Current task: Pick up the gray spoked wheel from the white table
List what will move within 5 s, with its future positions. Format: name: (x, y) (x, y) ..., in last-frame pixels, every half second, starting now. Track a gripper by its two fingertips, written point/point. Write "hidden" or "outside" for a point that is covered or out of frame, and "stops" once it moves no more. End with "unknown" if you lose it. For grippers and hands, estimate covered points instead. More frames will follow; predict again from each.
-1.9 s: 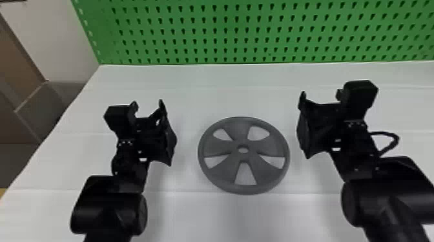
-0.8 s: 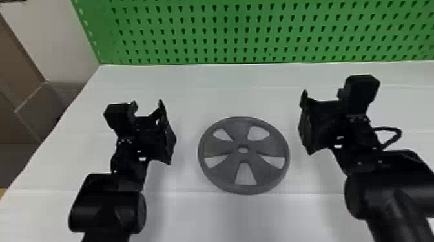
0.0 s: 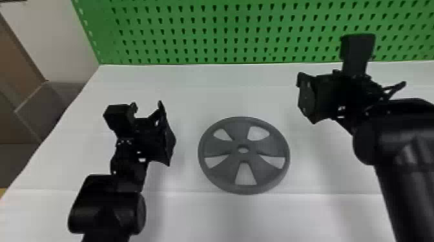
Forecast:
robot's left gripper: (140, 104)/(163, 103) (140, 104)/(163, 103) (140, 104)/(163, 103) (139, 102)/(162, 102) (141, 99)/(164, 99) (144, 96)/(167, 97) stops
robot's right gripper: (302, 76)/(333, 74) (307, 65)/(338, 63) (302, 79)/(330, 79) (298, 105)/(325, 103) (300, 131)/(326, 131) (302, 142)/(329, 141) (305, 149)/(332, 147) (305, 149)/(332, 148) (305, 150)/(331, 149) (297, 153)/(324, 151) (293, 156)/(321, 155)

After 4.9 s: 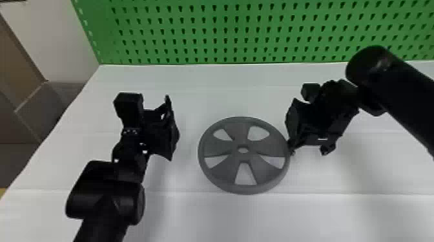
robot's right gripper: (293, 156)/(321, 155) (284, 157)/(312, 158) (278, 159)/(306, 160) (271, 157)/(299, 159) (273, 156)/(302, 158) (272, 154)/(300, 157) (272, 155)/(301, 157) (276, 156)/(304, 160) (277, 159)/(305, 164) (277, 164)/(304, 169) (277, 163)/(303, 168)

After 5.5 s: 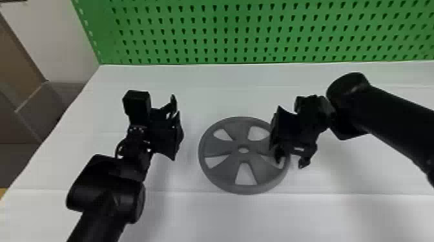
gray spoked wheel: (244, 154) (244, 154) (245, 155) (246, 155) (248, 153) (251, 142) (257, 112) (256, 86) (255, 69) (254, 63) (254, 59)
robot's left gripper: (152, 94)/(175, 97) (153, 94)/(176, 97) (153, 94)/(176, 97) (154, 94)/(176, 97) (154, 94)/(176, 98) (153, 96)/(176, 99) (152, 98)/(175, 101) (149, 97)/(172, 100) (145, 98)/(167, 100) (140, 99)/(163, 100) (140, 101)/(163, 102)
robot's right gripper: (281, 164)/(300, 168) (285, 165)/(295, 167) (287, 164)/(293, 165) (290, 165)/(293, 165) (290, 164)/(293, 165) (293, 153)/(296, 154) (298, 122)/(302, 123) (295, 93)/(298, 93) (295, 77)/(298, 77) (296, 64)/(299, 64) (296, 67)/(300, 67)

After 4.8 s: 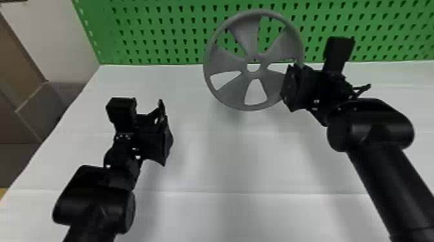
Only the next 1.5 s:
robot's left gripper: (140, 100)/(163, 102) (142, 100)/(165, 102) (138, 97)/(162, 97) (131, 96)/(155, 96)

